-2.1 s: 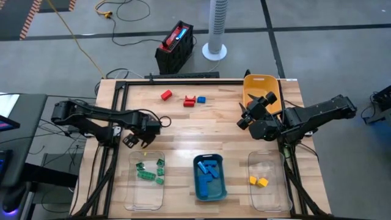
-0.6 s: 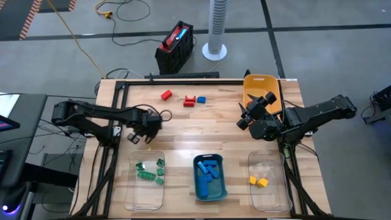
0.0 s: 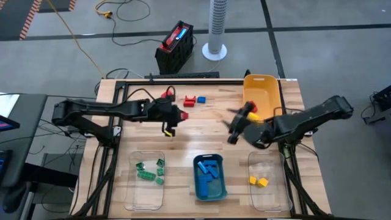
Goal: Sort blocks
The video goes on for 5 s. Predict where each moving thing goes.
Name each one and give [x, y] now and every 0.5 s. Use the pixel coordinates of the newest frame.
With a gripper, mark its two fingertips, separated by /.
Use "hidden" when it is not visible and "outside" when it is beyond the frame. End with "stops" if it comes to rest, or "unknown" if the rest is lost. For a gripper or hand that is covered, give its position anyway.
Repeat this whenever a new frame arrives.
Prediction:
red cube block: [184, 116] [189, 125] [192, 131] [192, 131] [192, 131] [193, 132] [204, 132] [231, 128] [238, 130] hidden hidden
robot's left gripper: [185, 113]/[185, 118] [195, 121]/[195, 127] [195, 127]/[195, 134] [195, 129]/[195, 135] [195, 129]/[195, 135] [195, 129]/[195, 135] [192, 125]/[192, 136] [187, 120]/[188, 131] [188, 114]/[190, 125] [185, 106]/[187, 117] [185, 106]/[186, 116]
robot's right gripper: [222, 119]/[227, 109] [204, 132]/[206, 120] [193, 136]/[194, 124] [189, 136]/[190, 124] [187, 138]/[188, 126] [188, 135]/[188, 130] [198, 136]/[198, 130] [231, 128]/[232, 123] [235, 134]/[236, 128] [245, 101]/[249, 98] [252, 104]/[255, 102]

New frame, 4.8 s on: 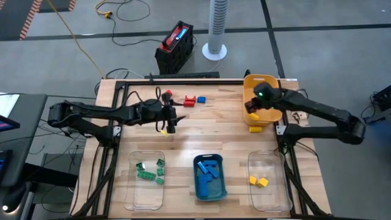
yellow cylinder block: [255, 130] [255, 130] [257, 137] [258, 141] stops
robot's left gripper: [184, 105]/[186, 115] [185, 108]/[185, 118] [185, 108]/[185, 118] [185, 108]/[185, 118] [184, 109]/[184, 119] [184, 111]/[184, 121] [184, 114]/[183, 124] [184, 114]/[184, 124] [183, 117]/[183, 127] [184, 123]/[184, 133] [183, 128]/[183, 138]
robot's right gripper: [252, 100]/[255, 98] [251, 109]/[254, 107] [248, 103]/[255, 100] [254, 91]/[262, 88] [258, 86]/[264, 85] [264, 85]/[267, 85] [257, 84]/[257, 84] [232, 113]/[234, 109] [246, 140]/[250, 132] [253, 147]/[252, 138] [249, 146]/[251, 137]

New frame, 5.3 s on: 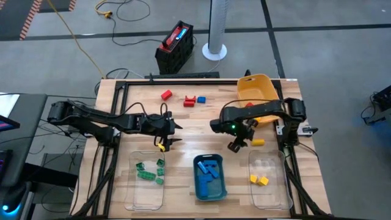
yellow cylinder block: [258, 142] [258, 144] [258, 144] hidden hidden hidden [243, 141] hidden hidden hidden [241, 142]
robot's right gripper: [248, 146]/[252, 141] [252, 145]/[256, 141] [257, 147]/[265, 142] [257, 147]/[264, 143] [259, 146]/[266, 141] [249, 147]/[256, 141] [239, 143]/[246, 138] [236, 141]/[242, 135] [241, 146]/[244, 138] [240, 146]/[241, 142] [238, 144]/[239, 141]

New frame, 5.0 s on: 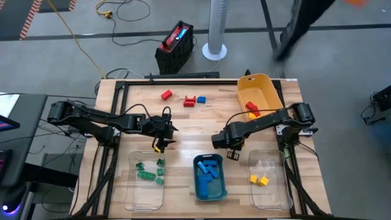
yellow cylinder block: [241, 142] hidden hidden hidden hidden hidden hidden [269, 163] stops
robot's left gripper: [178, 131]/[176, 141] [178, 132]/[176, 141] [179, 131]/[177, 141] [179, 131]/[177, 141] [179, 131]/[177, 141] [181, 130]/[179, 140] [180, 130]/[179, 140] [181, 131]/[180, 141] [180, 117]/[182, 127] [177, 117]/[179, 126] [175, 120]/[176, 129]
robot's right gripper: [238, 144]/[239, 141] [236, 153]/[237, 149] [253, 168]/[255, 165] [266, 169]/[269, 167] [263, 167]/[266, 165] [259, 167]/[266, 160] [247, 155]/[254, 148] [224, 141]/[229, 132] [204, 115]/[207, 106] [189, 109]/[192, 101] [185, 109]/[188, 102]

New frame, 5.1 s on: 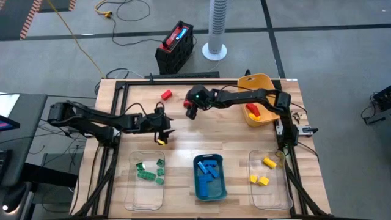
robot's right gripper: [185, 108]/[188, 101] [186, 105]/[191, 99] [184, 106]/[189, 100] [187, 110]/[191, 104] [188, 114]/[192, 108] [191, 112]/[196, 108] [191, 113]/[195, 108] [187, 112]/[193, 106] [191, 112]/[193, 109] [192, 114]/[194, 111] [209, 113]/[211, 110]

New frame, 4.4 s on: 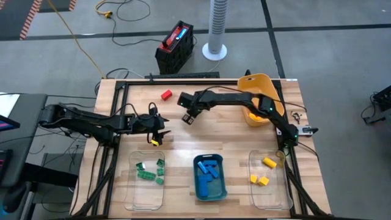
robot's right gripper: [192, 113]/[194, 110] [205, 115]/[207, 112] [234, 110]/[237, 107] [251, 105]/[254, 103] [251, 108]/[256, 105] [246, 101]/[252, 97] [207, 97]/[211, 91] [198, 105]/[200, 99] [198, 102]/[200, 94] [201, 106]/[204, 98] [203, 105]/[204, 102]

